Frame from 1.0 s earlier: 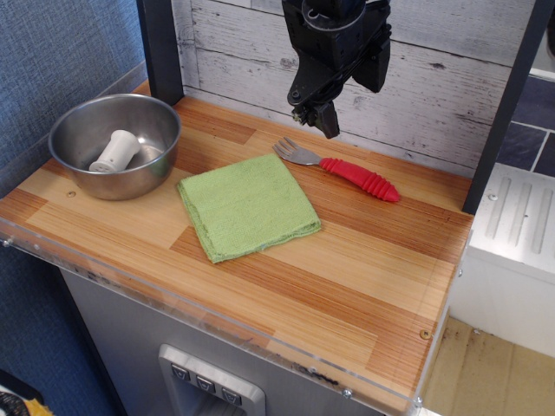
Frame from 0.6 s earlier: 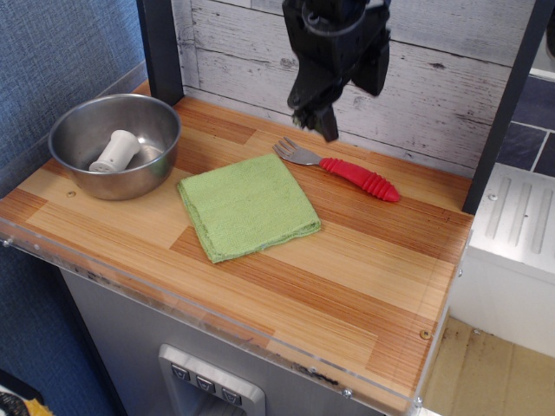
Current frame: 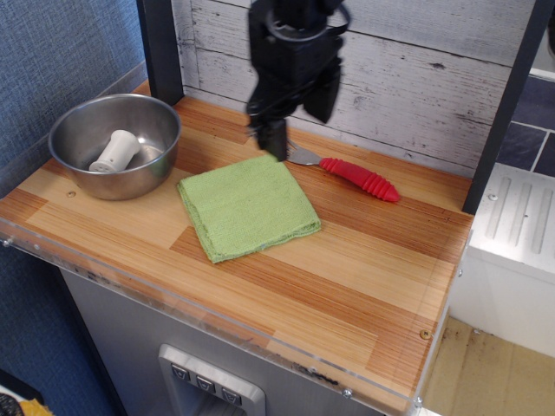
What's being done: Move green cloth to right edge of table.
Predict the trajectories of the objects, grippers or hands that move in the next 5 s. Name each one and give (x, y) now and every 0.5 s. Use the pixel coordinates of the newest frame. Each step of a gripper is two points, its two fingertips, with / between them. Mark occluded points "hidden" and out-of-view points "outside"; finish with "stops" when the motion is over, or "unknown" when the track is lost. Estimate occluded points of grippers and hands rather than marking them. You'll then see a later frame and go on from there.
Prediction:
green cloth: (247, 207) (247, 207) (247, 206) (249, 203) (256, 204) (322, 224) (369, 241) (377, 247) (377, 244) (360, 244) (356, 244)
black robot gripper: (279, 159)/(322, 120) (235, 187)/(275, 153) (224, 224)/(258, 188) (227, 228)/(257, 192) (233, 230)/(262, 193) (304, 250)/(334, 213) (359, 269)/(393, 232) (367, 274)/(402, 238) (369, 263)/(403, 225) (364, 205)/(405, 162) (369, 172)/(412, 122)

